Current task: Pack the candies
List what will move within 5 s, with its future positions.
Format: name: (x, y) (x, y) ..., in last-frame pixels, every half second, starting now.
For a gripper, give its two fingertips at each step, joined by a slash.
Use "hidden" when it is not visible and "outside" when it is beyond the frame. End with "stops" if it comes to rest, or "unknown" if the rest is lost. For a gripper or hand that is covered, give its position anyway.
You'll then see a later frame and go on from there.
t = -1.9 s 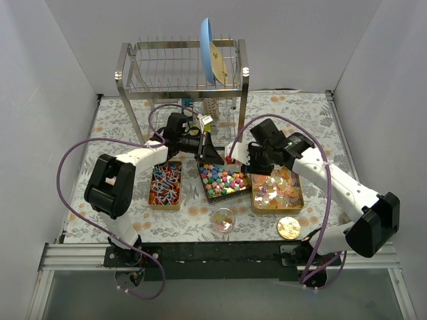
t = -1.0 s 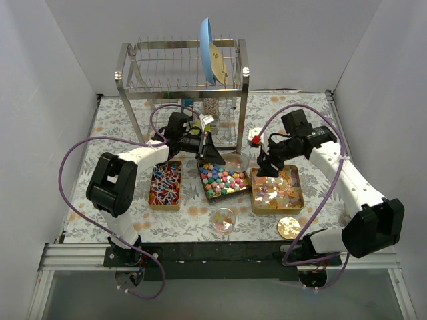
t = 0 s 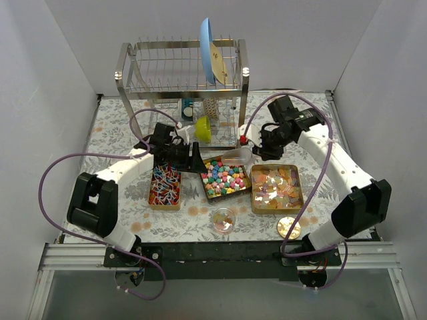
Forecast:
clear plastic scoop: (241, 156) (228, 159) (222, 169) (221, 171) (221, 170) (218, 171) (216, 170) (216, 169) (218, 168) (225, 169) (231, 172)
robot's left gripper: (199, 171)/(207, 171) (194, 177)/(195, 177) (199, 189)/(200, 189) (202, 192)/(202, 192) (203, 192)/(204, 192) (205, 191)/(205, 191) (203, 189)/(203, 188) (199, 182)/(204, 180) (190, 174)/(197, 173) (184, 175)/(192, 175) (175, 171)/(188, 171)
robot's right gripper: (262, 159)/(262, 152) (258, 155)/(256, 149) (257, 157)/(253, 151) (250, 162)/(247, 156) (258, 172)/(257, 166) (248, 171)/(248, 165) (240, 175)/(241, 169) (242, 177)/(243, 171) (241, 175)/(242, 169) (244, 177)/(246, 171) (257, 173)/(257, 166)

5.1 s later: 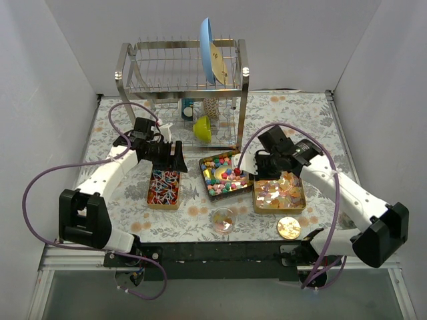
clear plastic scoop: (233, 173) (236, 199) (232, 209) (230, 208) (227, 185) (210, 166) (203, 161) (223, 153) (230, 158) (232, 165) (227, 171)
robot's left gripper: (173, 170)/(187, 170) (163, 169)/(177, 169) (159, 170)/(174, 170) (158, 170)/(173, 170) (167, 170)/(168, 170) (184, 165)/(185, 165) (186, 161)/(187, 161) (178, 174)/(179, 173) (192, 186)/(192, 186) (199, 192)/(200, 192) (201, 193)/(201, 192)
robot's right gripper: (262, 177)/(261, 169) (270, 193)/(266, 186) (268, 190)/(263, 184) (265, 183)/(260, 177) (269, 164)/(265, 157) (237, 152)/(234, 144) (216, 157)/(214, 149) (254, 151)/(251, 144) (262, 159)/(259, 153) (266, 165)/(263, 159) (255, 159)/(252, 154)

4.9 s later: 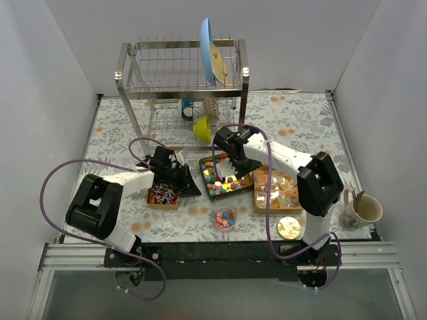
clear plastic scoop: (228, 170) (227, 175) (220, 178) (215, 182) (221, 182) (226, 190) (232, 199) (235, 204) (231, 205) (242, 188) (266, 153)
robot's left gripper: (200, 194)/(201, 193) (201, 191)/(202, 191) (202, 193)/(203, 193) (203, 194)/(204, 194) (201, 186)/(202, 186) (191, 176)/(195, 174) (179, 176)/(191, 176) (161, 169)/(177, 170) (158, 166)/(174, 166) (161, 166)/(176, 166) (199, 175)/(200, 175)
robot's right gripper: (259, 166)/(256, 160) (262, 165)/(258, 160) (252, 164)/(248, 159) (249, 175)/(245, 170) (251, 186)/(249, 180) (252, 188)/(250, 182) (263, 182)/(260, 175) (271, 187)/(267, 181) (266, 179)/(260, 173) (264, 176)/(259, 170) (294, 171)/(297, 163)

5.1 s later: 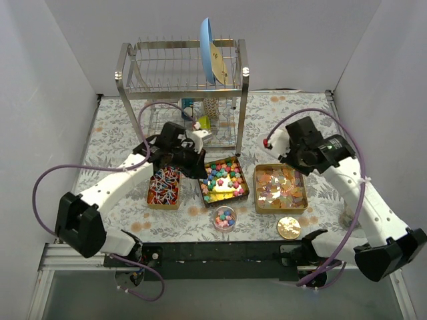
clear plastic scoop: (271, 146) (300, 143) (307, 150) (306, 154) (306, 149) (307, 147) (312, 147) (313, 147) (314, 147) (308, 144) (302, 141)
tin of colorful star candies: (223, 181) (223, 181) (223, 181) (223, 181) (223, 181) (223, 181) (224, 181) (226, 182) (244, 178) stops
gold tin of orange candies: (280, 189) (280, 189) (279, 189) (276, 174) (276, 169) (276, 167) (276, 167) (278, 167) (293, 168) stops
robot's left gripper: (208, 177)/(209, 178) (252, 185)/(253, 185) (266, 176)/(267, 177) (278, 158)/(280, 158) (277, 152)/(286, 158) (234, 178)/(240, 182) (225, 170)/(226, 171) (241, 167)/(241, 168) (270, 163)/(270, 163) (243, 165)/(253, 174) (170, 169)/(182, 173)
robot's right gripper: (302, 167)/(306, 161) (317, 172)/(324, 167) (321, 181)/(328, 178) (321, 188)/(328, 185) (320, 184)/(327, 181) (319, 180)/(327, 177) (322, 180)/(330, 178) (323, 181)/(331, 179) (325, 182)/(332, 179) (319, 176)/(326, 173) (308, 164)/(314, 160)

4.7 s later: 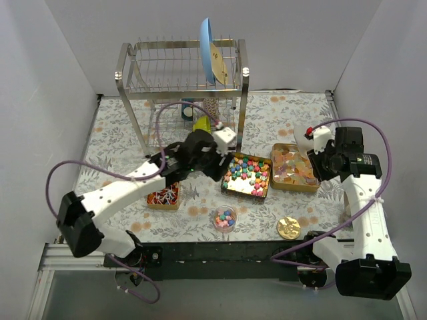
clear plastic scoop: (305, 143) (301, 141) (296, 139) (294, 138) (294, 138) (294, 138) (272, 143) (239, 158) (210, 172) (203, 175) (209, 175)
tin of colorful star candies: (246, 177) (246, 177) (246, 177) (246, 177) (246, 177) (258, 177) (262, 177) stops
tin of lollipops: (164, 185) (163, 185) (162, 186) (169, 186) (188, 187) (208, 184) (213, 183) stops
gold tin of orange candies: (295, 168) (295, 168) (295, 168) (295, 168) (295, 168) (303, 167) stops
robot's left gripper: (216, 160)/(226, 170) (167, 171)/(179, 175) (178, 183)/(180, 184) (174, 192)/(175, 193) (189, 201)/(189, 202) (214, 196)/(214, 198) (210, 177)/(214, 192) (189, 171)/(196, 174) (190, 172)/(194, 170) (192, 170)/(193, 169) (193, 175)/(193, 175)
robot's right gripper: (315, 173)/(322, 170) (305, 162)/(311, 159) (306, 164)/(312, 160) (306, 166)/(312, 162) (306, 167)/(313, 163) (307, 168)/(314, 164) (296, 168)/(301, 163) (259, 175)/(260, 167) (241, 174)/(241, 167) (235, 176)/(234, 169) (240, 172)/(241, 158)

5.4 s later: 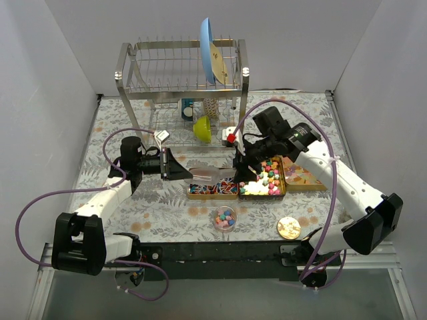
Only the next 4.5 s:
clear plastic scoop: (209, 175) (208, 175) (222, 172) (222, 173) (217, 174) (212, 176) (203, 177) (208, 178) (213, 179) (215, 177)
robot's left gripper: (193, 175)/(193, 175) (191, 174)/(191, 174) (178, 169)/(185, 166) (169, 177)/(170, 176) (177, 191)/(177, 191) (184, 194)/(184, 193) (186, 194)/(187, 194) (184, 192)/(185, 191) (178, 182)/(179, 181) (178, 176)/(180, 175)
robot's right gripper: (232, 181)/(232, 168) (230, 177)/(230, 171) (239, 170)/(239, 163) (255, 164)/(254, 157) (252, 163)/(250, 156) (245, 169)/(242, 163) (238, 177)/(236, 171) (235, 179)/(234, 174) (240, 183)/(238, 177) (240, 184)/(240, 178)

